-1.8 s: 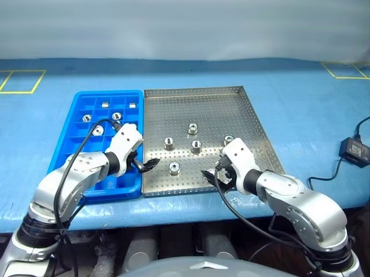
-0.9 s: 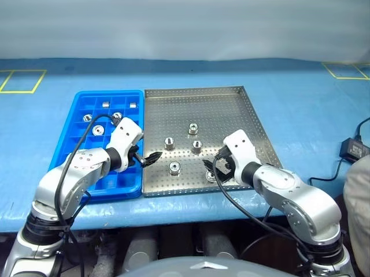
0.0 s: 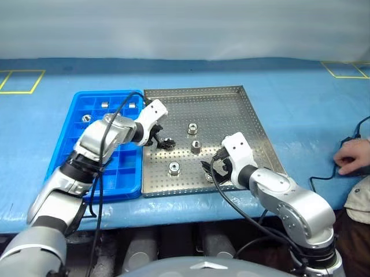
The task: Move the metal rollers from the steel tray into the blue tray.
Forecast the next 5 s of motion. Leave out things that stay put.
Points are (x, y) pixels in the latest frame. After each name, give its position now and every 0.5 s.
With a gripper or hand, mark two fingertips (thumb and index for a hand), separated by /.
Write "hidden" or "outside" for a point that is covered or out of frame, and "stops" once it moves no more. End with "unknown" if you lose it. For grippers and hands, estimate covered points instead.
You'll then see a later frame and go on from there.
metal roller: (169, 143) (166, 144) (136, 139) (106, 134) (84, 132) (82, 138) (80, 144) (77, 145) (76, 146) hidden (91, 139)
large metal roller: (197, 147) (194, 147) hidden hidden hidden hidden (198, 146) (195, 146) (179, 136) (135, 139) (106, 152)
metal roller: (193, 129) (190, 128) (194, 129) (199, 129) (201, 129) (197, 129) (194, 128) hidden (189, 128) (196, 128) (202, 129)
metal roller: (228, 141) (226, 140) (231, 141) (235, 143) (237, 144) (233, 142) (230, 140) (227, 139) hidden (237, 143) (238, 143)
left gripper: (170, 138)/(176, 144) (167, 140)/(172, 149) (135, 136)/(142, 143) (103, 132)/(112, 136) (79, 130)/(91, 132) (126, 130)/(139, 136) (172, 130)/(187, 140) (190, 139)/(199, 148) (176, 133)/(186, 138) (130, 137)/(142, 140) (100, 150)/(114, 151)
right gripper: (201, 161)/(204, 160) (201, 162)/(204, 162) (192, 163)/(195, 162) (182, 163)/(186, 162) (177, 164)/(180, 163) (188, 164)/(192, 163) (200, 163)/(203, 163) (200, 164)/(204, 163) (194, 162)/(203, 158) (176, 164)/(191, 150) (163, 168)/(180, 148)
human right hand: (340, 173)/(335, 161) (334, 184)/(318, 165) (338, 190)/(322, 170) (342, 196)/(326, 175) (343, 199)/(327, 178) (339, 194)/(322, 173) (335, 189)/(317, 169) (331, 186)/(314, 166) (330, 184)/(313, 165) (338, 192)/(321, 171) (344, 199)/(327, 177)

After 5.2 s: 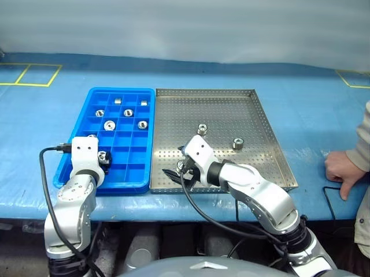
metal roller: (91, 139) (88, 141) (82, 144) (78, 146) (85, 143) (98, 136) (102, 134) (94, 137) (88, 140) stops
large metal roller: (102, 156) hidden (96, 161) (90, 165) hidden (108, 154) (112, 152) (104, 156) (99, 159) stops
metal roller: (182, 167) (182, 167) (177, 167) (165, 159) (124, 125) hidden hidden (82, 171) (77, 175) stops
metal roller: (202, 129) (201, 129) (195, 128) (192, 128) (197, 128) (209, 130) (213, 131) (206, 129) (201, 128) (199, 125) (188, 92)
metal roller: (238, 144) (237, 143) (231, 141) (228, 140) (234, 142) (245, 146) (249, 148) hidden (238, 143) (238, 143) hidden
left gripper: (95, 154)/(109, 154) (154, 135)/(173, 148) (179, 152)/(190, 169) (166, 154)/(174, 163) (118, 122)/(132, 121) (79, 164)/(93, 164) (71, 154)/(97, 148) (134, 125)/(160, 128) (179, 158)/(198, 176) (176, 156)/(195, 173) (154, 141)/(176, 151)
right gripper: (162, 169)/(178, 148) (187, 170)/(205, 152) (194, 170)/(215, 155) (190, 169)/(211, 153) (167, 160)/(185, 139) (152, 169)/(165, 144) (154, 172)/(168, 147) (187, 123)/(210, 115) (190, 126)/(209, 123) (193, 126)/(205, 123) (183, 94)/(195, 89)
human right hand: (345, 200)/(328, 178) (343, 199)/(327, 177) (337, 191)/(320, 170) (333, 188)/(316, 167) (339, 193)/(322, 173) (351, 208)/(335, 184) (356, 214)/(340, 190) (349, 205)/(332, 182) (345, 199)/(328, 177) (345, 199)/(328, 177) (348, 202)/(331, 179)

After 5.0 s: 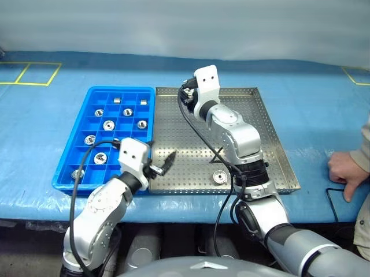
metal roller: (90, 140) (105, 132) (119, 127) (127, 124) (119, 127) (85, 142) (79, 145) (88, 140) (102, 134) (112, 129) (107, 131)
large metal roller: (101, 158) (114, 151) (125, 146) (133, 143) hidden (90, 164) (91, 163) (99, 159) (110, 153) (119, 148) (115, 150)
metal roller: (78, 174) hidden (104, 156) (111, 152) (103, 157) (73, 177) (68, 180) (76, 174) (88, 166) (98, 159) (93, 162)
metal roller: (188, 92) (155, 108) (156, 118) (158, 126) (148, 134) (119, 143) (114, 145) (122, 142) (134, 139) (143, 135) (138, 137)
metal roller: hidden (253, 150) (265, 157) (274, 162) (266, 157) (235, 143) (229, 140) (208, 139) (174, 137) (154, 141) (150, 148)
metal roller: (220, 177) hidden hidden hidden hidden (210, 175) (212, 175) hidden hidden hidden (230, 184)
left gripper: (154, 141)/(176, 151) (93, 146)/(123, 145) (93, 150)/(122, 146) (100, 147)/(128, 145) (119, 140)/(145, 141) (174, 156)/(193, 172) (185, 161)/(203, 180) (166, 160)/(187, 175) (139, 158)/(163, 168) (129, 155)/(154, 163) (152, 146)/(174, 159)
right gripper: (183, 94)/(195, 89) (149, 111)/(160, 104) (149, 121)/(161, 114) (153, 130)/(164, 123) (171, 123)/(186, 113) (208, 131)/(230, 128) (220, 139)/(236, 137) (202, 140)/(214, 137) (168, 140)/(180, 134) (153, 140)/(164, 132) (169, 132)/(184, 120)
human right hand: (348, 202)/(331, 179) (363, 220)/(347, 196) outside outside (369, 233)/(357, 208) (343, 199)/(326, 178) (338, 192)/(320, 171) (346, 202)/(329, 179) (359, 217)/(343, 193) (368, 229)/(354, 204) (365, 224)/(350, 199)

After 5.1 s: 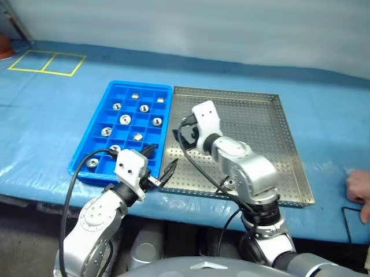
metal roller: (106, 132) (75, 148) (80, 145) (87, 141) (106, 133) (131, 123) (140, 121) (113, 130) (88, 140) stops
large metal roller: (114, 151) (87, 166) (92, 163) (98, 159) (115, 152) (136, 143) (145, 140) (120, 149) (99, 159) (98, 160) (163, 135)
metal roller: (92, 163) (64, 184) (69, 180) (75, 175) (93, 164) (115, 151) (124, 147) hidden (76, 175) stops
metal roller: (138, 137) (110, 147) (115, 145) (121, 142) (138, 138) (159, 133) (168, 132) (149, 134) hidden (114, 145) (163, 119)
metal roller: (150, 150) (127, 159) (132, 157) (136, 155) (142, 153) hidden hidden (156, 149) (137, 154) stops
metal roller: (230, 184) (209, 174) (203, 162) (195, 146) (171, 145) (149, 155) (155, 161) (132, 169) (114, 178) stops
left gripper: (157, 145)/(178, 158) (188, 167)/(202, 193) (166, 157)/(185, 176) (140, 144)/(164, 154) (112, 147)/(140, 152) (95, 153)/(126, 156) (117, 144)/(145, 151) (140, 142)/(165, 155) (157, 151)/(178, 168) stops
right gripper: (173, 130)/(188, 118) (205, 157)/(224, 150) (194, 156)/(209, 150) (188, 147)/(201, 139) (165, 148)/(176, 140) (142, 157)/(154, 149) (149, 160)/(162, 147) (173, 153)/(193, 140) (180, 153)/(202, 142) stops
human right hand: (364, 223)/(349, 198) (333, 187)/(315, 167) (339, 193)/(321, 172) (346, 200)/(328, 178) (354, 210)/(336, 186) outside outside (205, 107)/(205, 98) (117, 146)/(114, 137) (110, 146)/(107, 139) (160, 113)/(148, 116)

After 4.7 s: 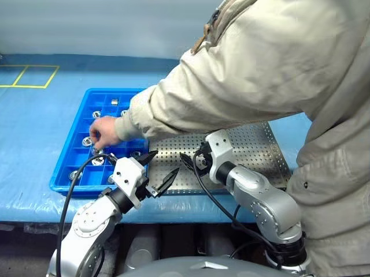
metal roller: (87, 141) (87, 141) (87, 141) (87, 141) (87, 141) (87, 141) (87, 141) (87, 141) (89, 140) (97, 137) (112, 131)
large metal roller: (98, 160) (206, 119) hidden hidden hidden (281, 172) (253, 163) (232, 159) (230, 160) (236, 162) (248, 169)
metal roller: (76, 175) (76, 175) (76, 175) (76, 175) (76, 175) (76, 175) (76, 175) (76, 175) (77, 174) (84, 169) (97, 161)
metal roller: (98, 151) (207, 98) hidden (196, 140) (188, 151) (188, 151) (188, 151) (188, 151) (189, 153) (183, 148) (168, 133)
metal roller: (136, 155) (136, 155) (136, 155) (136, 155) (136, 155) (136, 155) (136, 155) (136, 155) (138, 154) (144, 152) (156, 150)
left gripper: (158, 151)/(179, 168) (157, 151)/(178, 167) (157, 149)/(178, 166) (157, 148)/(179, 165) (157, 149)/(178, 165) (157, 150)/(178, 166) (157, 150)/(177, 167) (156, 150)/(177, 166) (152, 151)/(174, 166) (142, 152)/(165, 165) (122, 153)/(148, 162)
right gripper: (180, 153)/(201, 142) (179, 151)/(200, 141) (178, 150)/(199, 140) (177, 150)/(199, 139) (176, 151)/(198, 140) (175, 152)/(197, 140) (175, 151)/(197, 140) (175, 150)/(196, 139) (176, 151)/(195, 142) (174, 149)/(189, 143) (161, 136)/(173, 129)
human right hand: (97, 148)/(92, 143) (203, 89)/(185, 98) outside (186, 138)/(190, 133) (205, 153)/(204, 146) (262, 171)/(252, 158) (258, 169)/(247, 156) (267, 148)/(265, 134) (286, 145)/(289, 123) (287, 149)/(290, 123) outside

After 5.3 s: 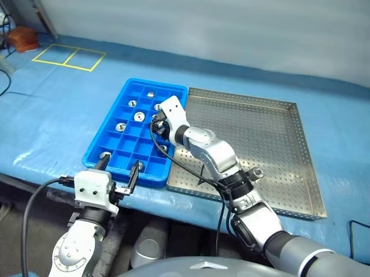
metal roller: (120, 127) (136, 122) (135, 123) (106, 136) (62, 157) (44, 171) (36, 178) (53, 164) (72, 151) (85, 143) (90, 140)
large metal roller: (255, 174) (268, 183) (267, 183) (244, 171) (209, 155) (197, 155) (191, 153) (157, 130) hidden hidden hidden
metal roller: (105, 156) (120, 149) (118, 149) (92, 167) (54, 194) (38, 212) (32, 219) (46, 203) (62, 187) (73, 178) (77, 174)
metal roller: (159, 124) (165, 125) (162, 128) (136, 139) (99, 152) (82, 162) (76, 166) hidden hidden (123, 140) (123, 140)
metal roller: (162, 148) (174, 147) (173, 147) (150, 154) (116, 163) (102, 171) (96, 175) hidden hidden (138, 154) (138, 154)
metal roller: (138, 166) (150, 162) (148, 163) (127, 174) (95, 192) (82, 204) (77, 209) hidden hidden (115, 177) (115, 177)
left gripper: (109, 154)/(138, 160) (113, 149)/(141, 156) (125, 142)/(152, 152) (153, 137)/(175, 151) (188, 133)/(204, 151) (202, 138)/(216, 153) (191, 147)/(199, 156) (153, 127)/(164, 132) (120, 126)/(133, 128) (102, 146)/(116, 147) (91, 154)/(110, 153)
right gripper: (153, 128)/(164, 120) (159, 129)/(170, 121) (165, 121)/(180, 113) (187, 127)/(207, 121) (221, 145)/(247, 144) (208, 161)/(236, 154) (208, 158)/(236, 151) (194, 154)/(220, 143) (178, 155)/(201, 140) (166, 160)/(186, 142) (161, 163)/(180, 143)
human right hand: outside outside outside outside (323, 121)/(321, 104) (299, 109)/(296, 93) (291, 104)/(287, 89) (311, 115)/(309, 99) (334, 129)/(332, 112) (348, 140)/(347, 123) (353, 148)/(349, 136)

